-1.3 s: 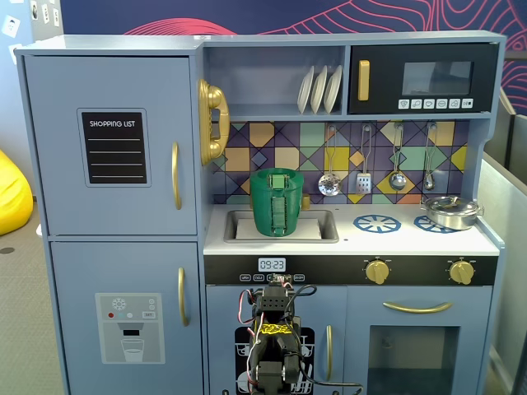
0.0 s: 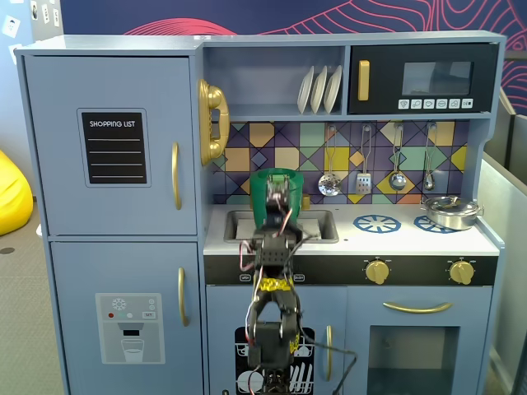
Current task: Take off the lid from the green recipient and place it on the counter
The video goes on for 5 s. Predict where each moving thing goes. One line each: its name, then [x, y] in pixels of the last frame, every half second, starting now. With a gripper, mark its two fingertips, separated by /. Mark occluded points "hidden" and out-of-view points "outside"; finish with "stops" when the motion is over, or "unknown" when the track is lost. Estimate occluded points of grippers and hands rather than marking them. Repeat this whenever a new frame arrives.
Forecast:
green plastic lid: [277, 177] [277, 177] [277, 177] [277, 177] [277, 177] [279, 161] [356, 166] [376, 212] [378, 222] [379, 230] [378, 230]
black robot gripper: [273, 219]/[283, 219] [267, 197]/[291, 197] [266, 183]/[294, 183] [273, 180]/[289, 180] [271, 179]/[287, 179] [271, 165]/[287, 165] [341, 170]/[356, 172] [362, 214]/[377, 216] [365, 224]/[380, 226] [363, 229]/[379, 233] [337, 228]/[357, 233]

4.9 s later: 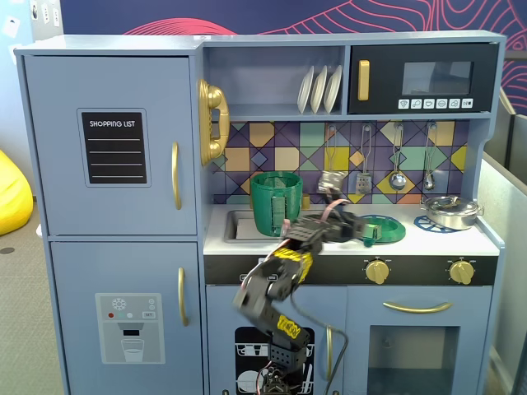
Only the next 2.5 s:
black robot gripper: [344, 222]/[365, 227] [310, 253]/[324, 255] [276, 283]/[282, 283] [276, 295]/[282, 295] stops

